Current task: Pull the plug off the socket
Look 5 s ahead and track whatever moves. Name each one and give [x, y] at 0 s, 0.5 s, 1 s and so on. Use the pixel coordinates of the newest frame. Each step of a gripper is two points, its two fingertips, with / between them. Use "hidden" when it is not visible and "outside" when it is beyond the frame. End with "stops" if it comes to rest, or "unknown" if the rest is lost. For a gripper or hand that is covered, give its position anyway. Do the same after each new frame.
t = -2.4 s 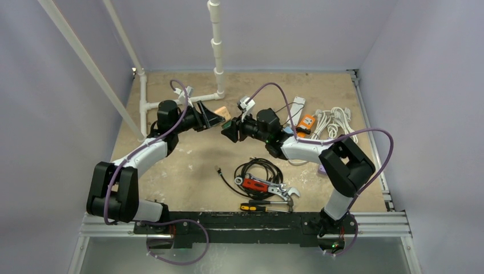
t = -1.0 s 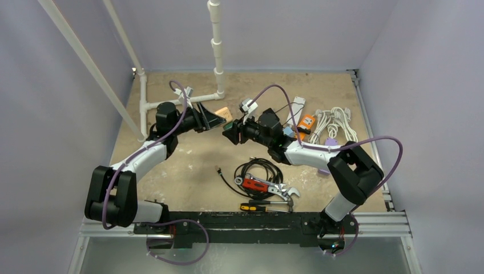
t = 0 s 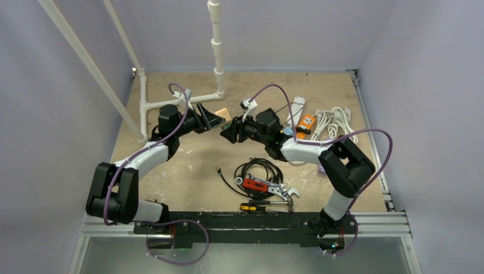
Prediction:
tan cube socket: [222, 117] [222, 118] [222, 117] [220, 116] [221, 116] [221, 116] [220, 115] [221, 116] [221, 116] [219, 117] [213, 125]

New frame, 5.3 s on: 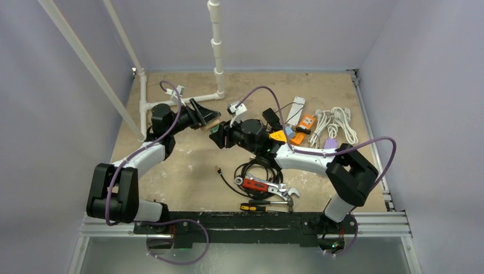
tan cube socket: [209, 123] [210, 123] [210, 122] [209, 122] [208, 127] [211, 127] [221, 118] stops
green plug: [216, 130] [216, 130] [214, 130] [213, 130] [214, 134] [218, 134] [227, 129] stops
robot's right gripper: [211, 134]/[220, 130] [211, 136]/[218, 130] [212, 135]/[220, 131] [210, 135]/[219, 132] [210, 138]/[218, 134] [215, 139]/[222, 133] [223, 131]/[232, 127] [224, 128]/[233, 125] [223, 130]/[232, 127] stops

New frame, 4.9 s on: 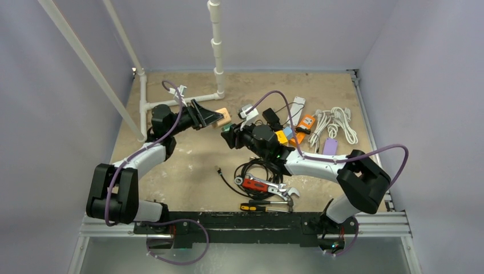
tan cube socket: [222, 117] [218, 117] [219, 117] [219, 117] [217, 117] [220, 124] [225, 131] [233, 136] [230, 135] stops
green plug: [226, 129] [222, 128] [223, 129] [224, 130] [225, 129] hidden hidden hidden [247, 138] stops
robot's left gripper: [217, 116]/[222, 114] [214, 116]/[219, 114] [213, 116]/[219, 114] [214, 116]/[219, 114] [213, 116]/[218, 114] [203, 116]/[209, 113] [221, 130]/[229, 127] [231, 134]/[239, 131] [223, 133]/[239, 131] [204, 119]/[222, 116] [169, 99]/[193, 97]
robot's right gripper: [222, 133]/[230, 128] [218, 131]/[227, 129] [218, 134]/[226, 130] [219, 135]/[228, 130] [222, 132]/[231, 129] [248, 120]/[257, 120] [257, 129]/[265, 128] [256, 130]/[265, 129] [251, 129]/[269, 127] [258, 116]/[278, 115] [299, 90]/[321, 93]

